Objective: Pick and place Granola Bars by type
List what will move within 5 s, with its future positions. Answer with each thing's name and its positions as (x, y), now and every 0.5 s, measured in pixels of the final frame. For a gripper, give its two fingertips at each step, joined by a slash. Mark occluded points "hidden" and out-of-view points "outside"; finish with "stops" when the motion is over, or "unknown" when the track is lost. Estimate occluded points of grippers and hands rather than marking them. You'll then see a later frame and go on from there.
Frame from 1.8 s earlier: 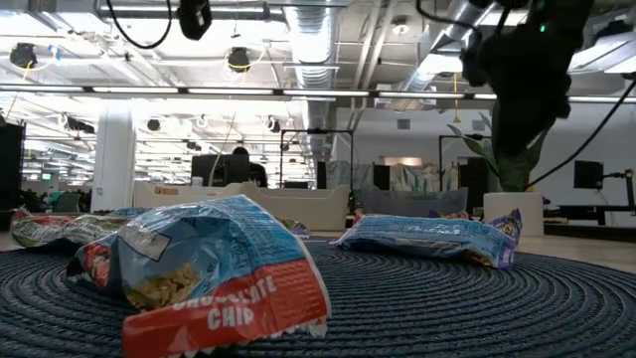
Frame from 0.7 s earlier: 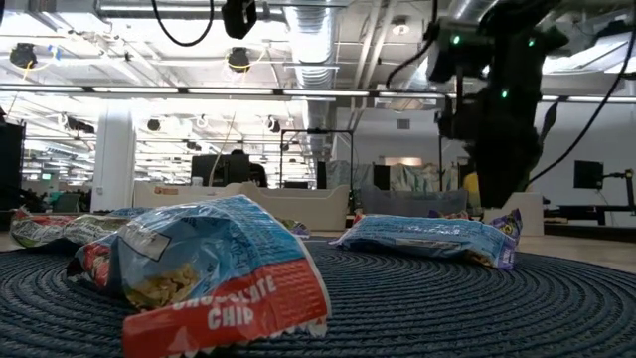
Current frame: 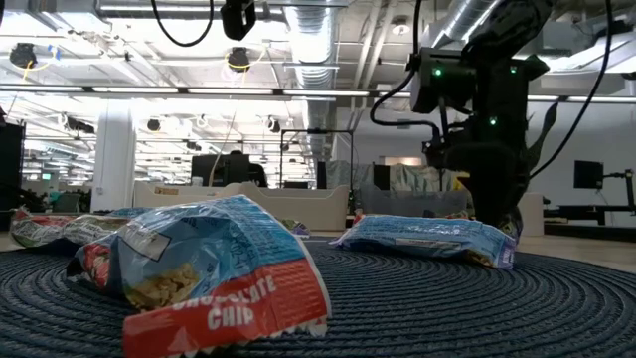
purple and blue granola bar: (475, 226) (447, 185) (387, 109) (333, 111) (302, 130) hidden hidden hidden hidden hidden hidden
robot's left gripper: outside outside (304, 50)/(312, 28) (316, 2)/outside outside outside outside outside outside (164, 5)/outside (166, 8)/outside
robot's right gripper: (484, 242)/(490, 241) (473, 219)/(475, 220) (388, 104)/(390, 108) (336, 115)/(339, 118) (303, 137)/(307, 140) (298, 111)/(311, 128) (355, 65)/(362, 89) (411, 144)/(424, 160) (425, 182)/(436, 190) (395, 163)/(411, 182) (441, 253)/(454, 255)

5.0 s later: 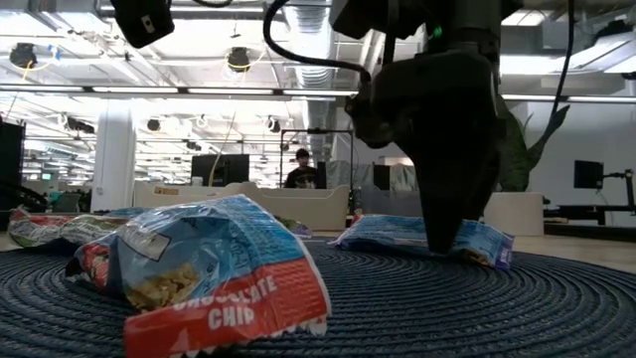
purple and blue granola bar: (424, 240) (415, 235) (380, 194) (345, 154) (323, 132) (322, 136) hidden hidden hidden hidden hidden
purple and blue granola bar: (272, 236) (270, 236) (270, 236) (270, 236) (270, 236) (270, 236) (270, 236) (270, 236) (270, 236) (270, 236) (290, 238)
robot's left gripper: (166, 8)/outside (169, 12)/outside (200, 19)/outside (250, 17)/outside outside outside outside outside outside stops
robot's right gripper: (441, 253)/(454, 255) (436, 250)/(440, 251) (328, 133)/(332, 138) (304, 86)/(307, 90) (317, 139)/(321, 143) (312, 128)/(324, 142) (294, 104)/(309, 130) (303, 62)/(329, 99) (250, 138)/(284, 166) (237, 195)/(273, 215) (234, 233)/(284, 254)

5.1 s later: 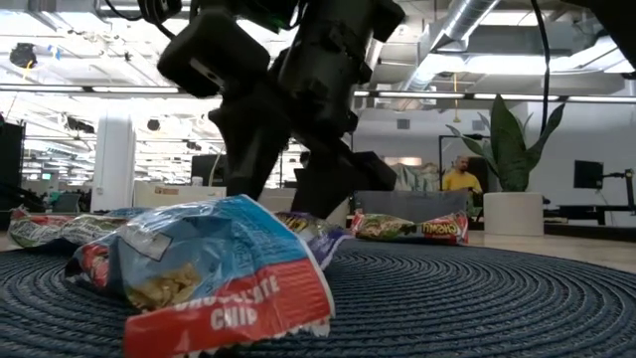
purple and blue granola bar: (294, 239) (288, 232) (276, 154) (288, 147) (313, 150) hidden hidden hidden hidden hidden hidden
robot's left gripper: outside outside outside outside (189, 28)/(190, 5) (193, 32)/(196, 11) (187, 21)/outside outside outside outside (200, 7)/outside
robot's right gripper: (236, 234)/(283, 253) (264, 236)/(266, 237) (265, 158)/(266, 159) (281, 147)/(282, 148) (306, 149)/(307, 149) (301, 146)/(310, 150) (305, 138)/(319, 149) (337, 98)/(340, 111) (358, 74)/(359, 88) (433, 128)/(433, 137) (435, 201)/(435, 203)

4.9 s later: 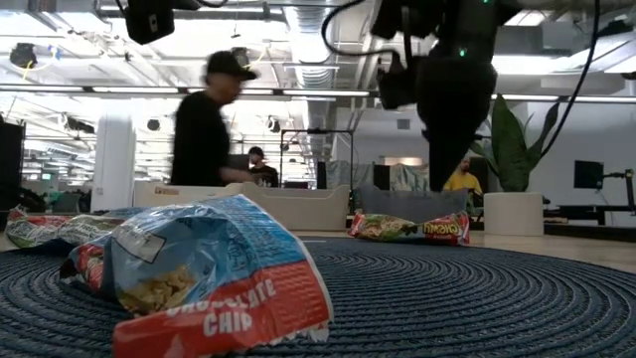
red and blue granola bar: (410, 228) (416, 229) (410, 226) (404, 224) (375, 201) (368, 172) (373, 172) (383, 192) (393, 213) (396, 221) (396, 221)
robot's left gripper: (199, 5)/outside (204, 18)/outside (205, 20)/outside (205, 20)/outside (210, 14)/outside (215, 21)/outside (234, 50)/(242, 32) (241, 45)/(248, 26) (230, 18)/outside (164, 8)/outside outside
robot's right gripper: (433, 187)/(434, 192) (435, 229)/(432, 230) (423, 233)/(423, 232) (408, 223)/(408, 223) (377, 200)/(377, 200) (339, 149)/(339, 149) (389, 166)/(389, 166) (399, 170)/(408, 172) (360, 129)/(370, 139) (325, 61)/(328, 83) (319, 28)/(333, 78)

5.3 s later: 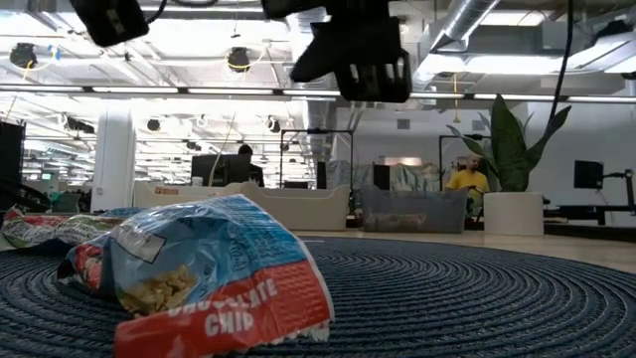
red and blue granola bar: (139, 222) (140, 224) (141, 225) (142, 227) (194, 158) (270, 61) (305, 17) (311, 7) (314, 7) (334, 31) (378, 87)
robot's left gripper: outside (125, 95)/(106, 70) (160, 196)/(146, 186) (149, 245)/(135, 244) (163, 201)/(163, 201) (294, 44)/(295, 43) (308, 26)/(309, 25) (324, 6)/(326, 2) (324, 7)/(326, 2) (318, 15)/outside (294, 20)/outside
robot's right gripper: (284, 21)/(304, 75) outside/(373, 21) (425, 10)/(425, 29) (430, 9)/(430, 27) (425, 6)/(424, 25) (358, 4)/(368, 28) outside/(346, 15) outside/(324, 15) outside/(318, 2) (332, 36)/(334, 39) (371, 79)/(372, 81)

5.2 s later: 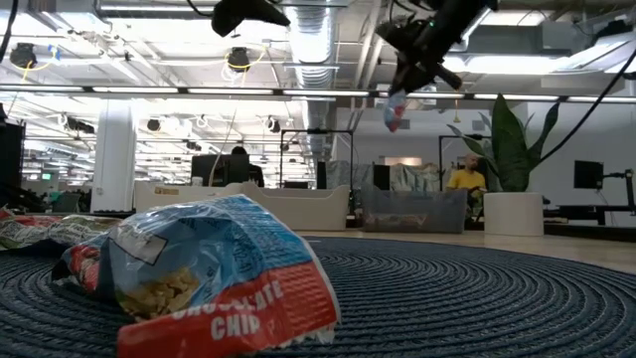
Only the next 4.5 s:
red and blue granola bar: (396, 109) (398, 183) (399, 213) stops
red and blue granola bar: (56, 232) (56, 232) (56, 232) (56, 232) (56, 232) (54, 232) (44, 231) (190, 96) (284, 5) (303, 1)
robot's left gripper: (290, 21)/outside (285, 24)/(295, 1) (244, 40)/(247, 13) (176, 51)/(166, 23) (103, 145)/(67, 120) (84, 238)/(32, 235) (49, 250)/(21, 249) (183, 113)/(182, 109) (292, 12)/(294, 7) outside
robot's right gripper: (389, 98)/(392, 100) (395, 104)/(403, 108) (374, 83)/(387, 99) outside/(383, 11) outside outside outside outside outside outside

